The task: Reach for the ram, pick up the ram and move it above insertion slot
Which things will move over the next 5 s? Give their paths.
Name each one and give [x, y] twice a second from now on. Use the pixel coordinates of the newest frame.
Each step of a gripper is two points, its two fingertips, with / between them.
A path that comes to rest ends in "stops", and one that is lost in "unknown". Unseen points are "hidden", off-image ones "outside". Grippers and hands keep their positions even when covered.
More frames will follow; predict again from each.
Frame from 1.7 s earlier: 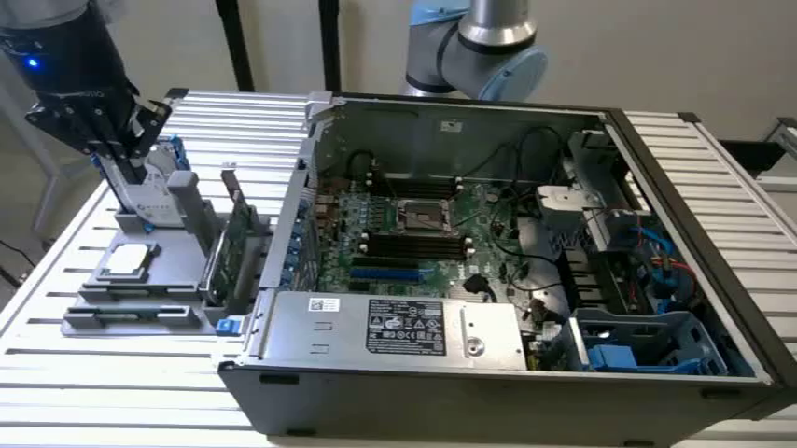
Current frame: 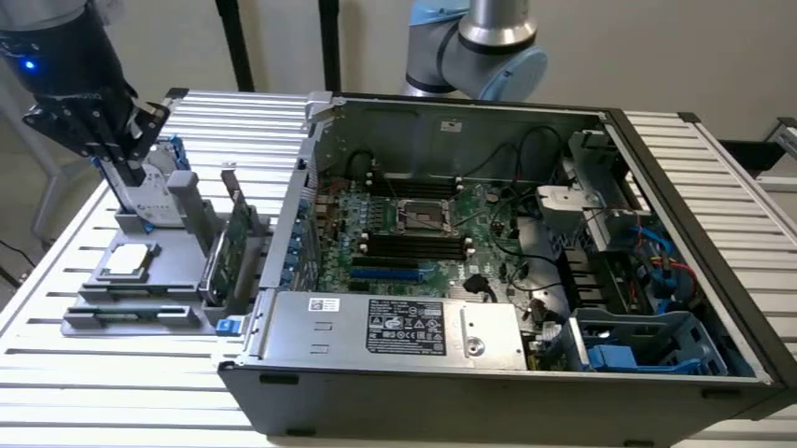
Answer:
black two-finger gripper: [132, 185]/[138, 182] [122, 198]/[128, 194] [112, 210]/[118, 207] [101, 222]/[108, 218] [92, 231]/[100, 228] [90, 234]/[98, 230] stops

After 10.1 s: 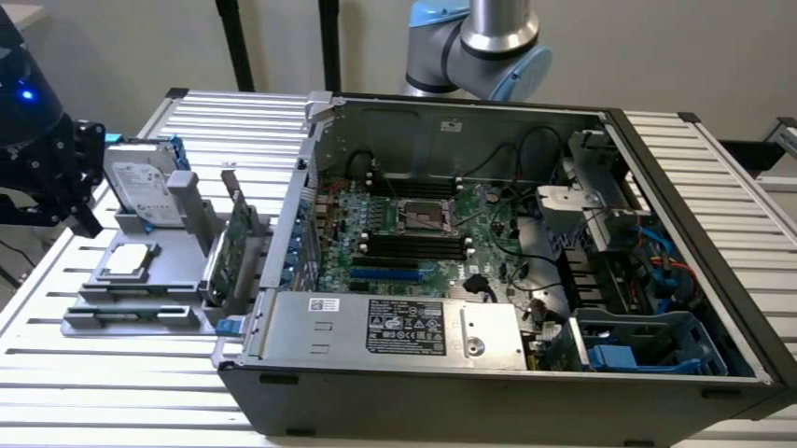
black two-finger gripper: [91, 236]/[97, 231] [92, 236]/[97, 231] [92, 237]/[97, 230] [91, 238]/[97, 230] [90, 239]/[97, 229] [90, 242]/[98, 229] [89, 250]/[100, 227] [89, 257]/[102, 230] [90, 262]/[104, 235] [92, 268]/[105, 240] [96, 273]/[107, 246]

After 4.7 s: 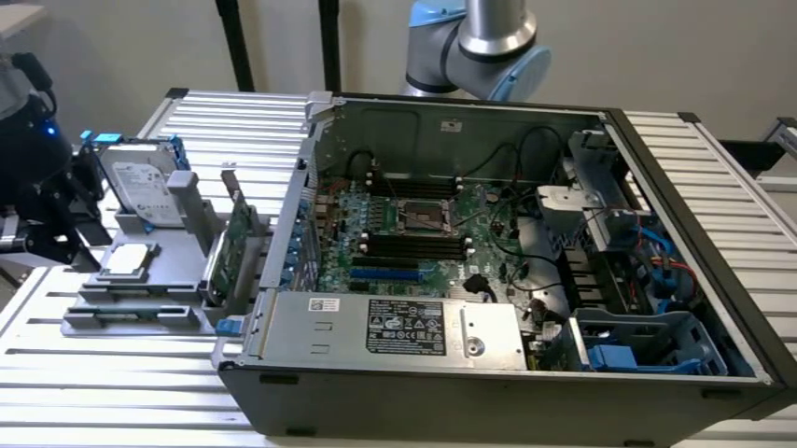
black two-finger gripper: [93, 270]/[106, 243] [98, 275]/[108, 248] [102, 281]/[111, 253] [106, 286]/[113, 258] [111, 292]/[116, 263] [115, 298]/[120, 269] [118, 302]/[123, 275] [122, 306]/[127, 280] [126, 311]/[131, 285] [130, 315]/[134, 289] [133, 318]/[137, 292]

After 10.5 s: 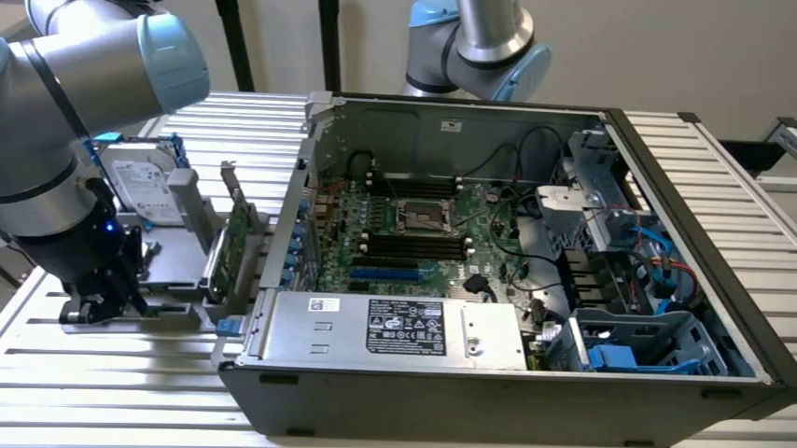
green RAM stick: [128, 311] [126, 308] [121, 301] [116, 293] [112, 281] [115, 269] [123, 255] [135, 241] [153, 230] [171, 218] [190, 207]
black two-finger gripper: [138, 314]/[141, 307] [136, 310]/[138, 304] [131, 304]/[133, 298] [125, 295]/[127, 289] [120, 284]/[122, 277] [122, 271]/[125, 265] [131, 258]/[134, 252] [144, 244]/[147, 238] [164, 232]/[166, 226] [183, 221]/[185, 214] [202, 209]/[205, 202]

